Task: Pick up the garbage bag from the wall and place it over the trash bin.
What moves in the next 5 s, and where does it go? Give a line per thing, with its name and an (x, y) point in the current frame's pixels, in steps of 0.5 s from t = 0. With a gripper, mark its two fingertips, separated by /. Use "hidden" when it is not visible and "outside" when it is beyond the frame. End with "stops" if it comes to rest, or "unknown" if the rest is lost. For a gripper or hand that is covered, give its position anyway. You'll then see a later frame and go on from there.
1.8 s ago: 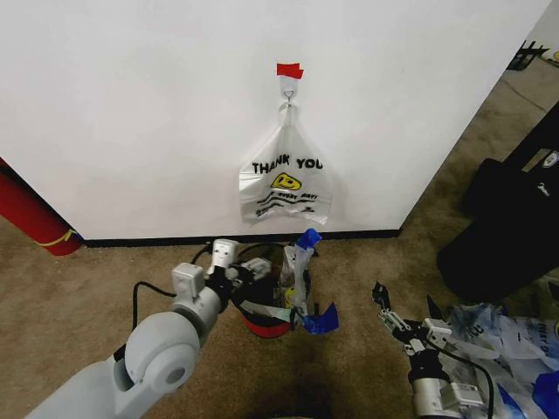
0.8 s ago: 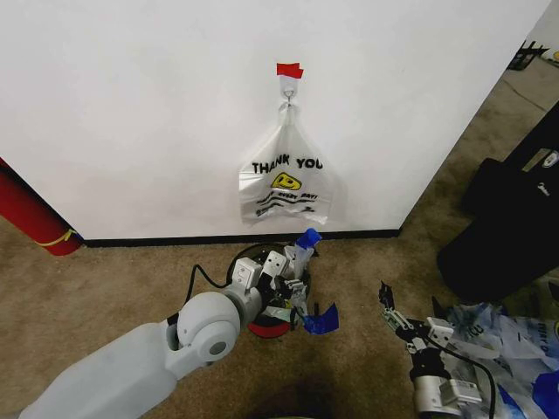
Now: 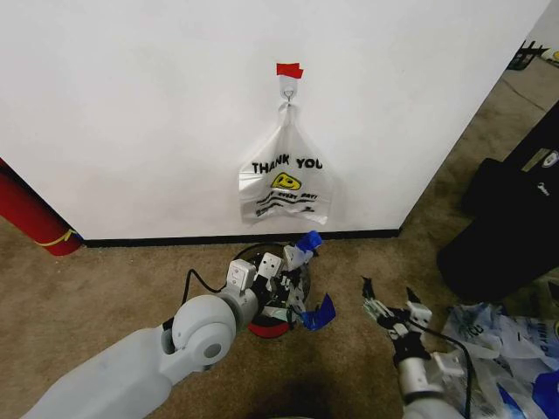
clear plastic bag with blue handles: (299, 285) (298, 285) (298, 285) (297, 285) (296, 282) (295, 281) (296, 280) (293, 275) (290, 270) (287, 270) (283, 266)
black mesh trash bin with red base: (269, 291) (269, 291) (269, 291) (269, 291) (269, 291) (271, 291) (275, 291) (281, 282) (287, 276) stops
robot's left gripper: (294, 272)/(294, 272) (294, 275)/(294, 275) (291, 274)/(291, 274) (291, 275)/(291, 276) (287, 275)/(287, 275) (287, 274)/(287, 274) (284, 272)/(284, 272) (272, 263)/(272, 263) (252, 256)/(252, 256) (235, 254)/(236, 254) (225, 258)/(225, 258)
robot's right gripper: (416, 293)/(379, 287) (357, 275)/(328, 272) (337, 278)/(308, 273) (330, 282)/(301, 278) (325, 284)/(300, 280) (313, 283)/(304, 282) (309, 281)/(309, 281) (313, 274)/(313, 274) (319, 271)/(319, 271) stops

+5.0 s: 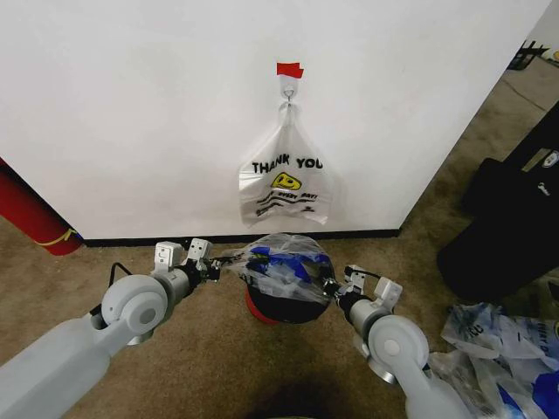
clear plastic bag with blue handles: (283, 266) (299, 267) (304, 268) (301, 269) (300, 270) (299, 271) (294, 266) (308, 270) (310, 268) (311, 269) (318, 269)
black mesh trash bin with red base: (287, 280) (304, 280) (308, 279) (301, 280) (301, 281) (299, 282) (301, 274) (315, 264) (318, 265) (320, 266) (326, 267)
robot's left gripper: (225, 258)/(225, 258) (227, 242)/(244, 246) (265, 249)/(300, 267) (272, 256)/(303, 274) (274, 262)/(297, 273) (281, 267)/(287, 270) (287, 272)/(287, 273) (300, 309)/(301, 309) (291, 311)/(292, 312) (279, 303)/(285, 307) (270, 295)/(293, 312)
robot's right gripper: (322, 275)/(322, 275) (341, 279)/(341, 279) (337, 273)/(337, 273) (333, 275)/(333, 275) (332, 276)/(332, 276) (330, 276)/(330, 276) (334, 272)/(334, 272) (348, 267)/(348, 267) (351, 269)/(351, 268) (351, 271)/(351, 271) (361, 270)/(361, 270)

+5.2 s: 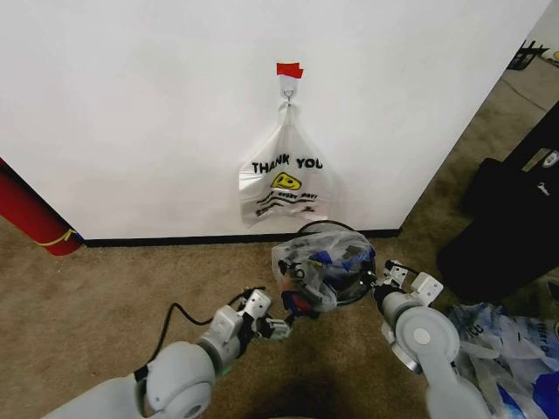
clear plastic bag with blue handles: (321, 269) (317, 273) (313, 276) (311, 278) (309, 280) (307, 281) (300, 289) (290, 292) (293, 291) (298, 287) (305, 282)
black mesh trash bin with red base: (329, 266) (325, 270) (321, 272) (319, 273) (317, 275) (314, 277) (303, 285) (295, 292) (298, 290) (303, 286) (310, 281)
robot's left gripper: (266, 290)/(296, 312) (279, 252)/(309, 281) (308, 250)/(331, 283) (312, 251)/(326, 273) (313, 267)/(316, 272) (315, 256)/(315, 256) (306, 229)/(306, 229) (267, 234)/(267, 234) (255, 241)/(255, 241) (246, 226)/(252, 228) (234, 219)/(258, 229)
robot's right gripper: (362, 270)/(362, 270) (360, 275)/(360, 275) (354, 277)/(354, 277) (349, 277)/(349, 277) (347, 275)/(347, 275) (345, 277)/(345, 277) (335, 287)/(335, 287) (328, 286)/(327, 286) (333, 280)/(333, 280) (336, 276)/(336, 276) (348, 275)/(348, 275)

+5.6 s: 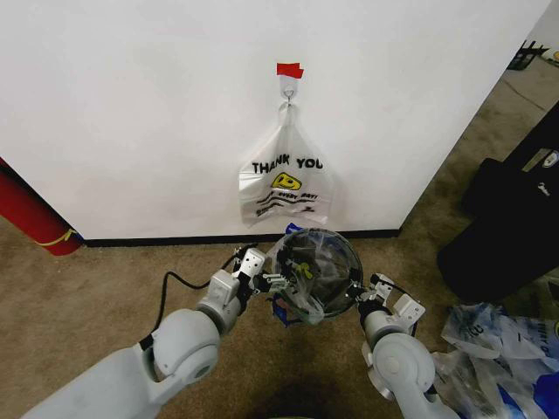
robot's left gripper: (257, 245)/(289, 263) (257, 249)/(288, 267) (245, 234)/(276, 250) (241, 233)/(273, 248) (272, 251)/(297, 264) (277, 254)/(284, 258) (277, 249)/(277, 249) (253, 258)/(253, 258) (259, 267)/(260, 267) (227, 254)/(246, 260) (270, 260)/(280, 264)

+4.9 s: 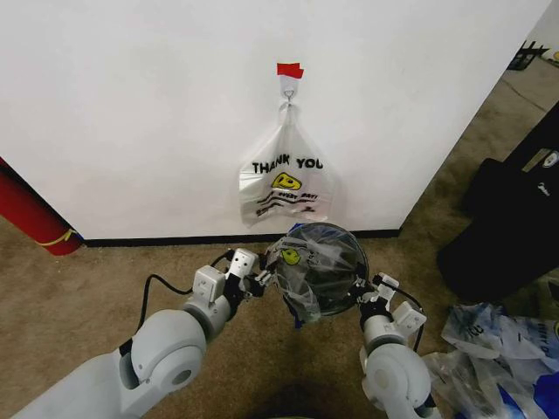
clear plastic bag with blue handles: (315, 271) (311, 271) (307, 271) (306, 270) (303, 270) (300, 270) (300, 270) (304, 270) (308, 270) (306, 270) (302, 271)
black mesh trash bin with red base: (321, 270) (317, 271) (312, 271) (312, 270) (310, 271) (307, 274) (307, 275) (311, 274) (316, 273) (311, 274) (307, 275)
robot's left gripper: (263, 256)/(276, 262) (292, 269)/(292, 269) (305, 255)/(305, 255) (312, 256)/(312, 256) (307, 257)/(308, 257) (302, 257)/(303, 257) (299, 257)/(299, 257) (313, 262)/(313, 262) (307, 273)/(307, 273) stops
robot's right gripper: (358, 270)/(357, 270) (352, 264)/(352, 264) (346, 266)/(346, 265) (351, 265)/(350, 265) (350, 261)/(350, 261) (345, 262)/(345, 262) (341, 265)/(341, 265) (347, 268)/(347, 268) (353, 261)/(353, 261) (349, 260)/(349, 259) (345, 260)/(345, 260)

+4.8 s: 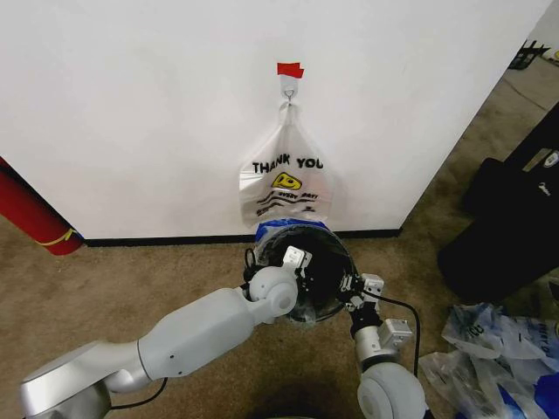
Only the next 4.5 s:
clear plastic bag with blue handles: (304, 271) (300, 272) (300, 273) (305, 273) (312, 274) (311, 280) (305, 284) stops
robot's left gripper: (306, 273)/(306, 273) (314, 274)/(314, 274) (316, 277)/(316, 277) (327, 272)/(327, 272) (327, 275)/(327, 275) (290, 228)/(300, 231) (255, 220)/(279, 230) (252, 224)/(279, 236) (246, 224)/(273, 234) (238, 229)/(264, 237)
robot's right gripper: (345, 260)/(345, 260) (343, 261)/(343, 261) (340, 264)/(339, 263) (344, 264)/(344, 264) (349, 272)/(348, 272) (347, 275)/(347, 275) (344, 274)/(344, 274) stops

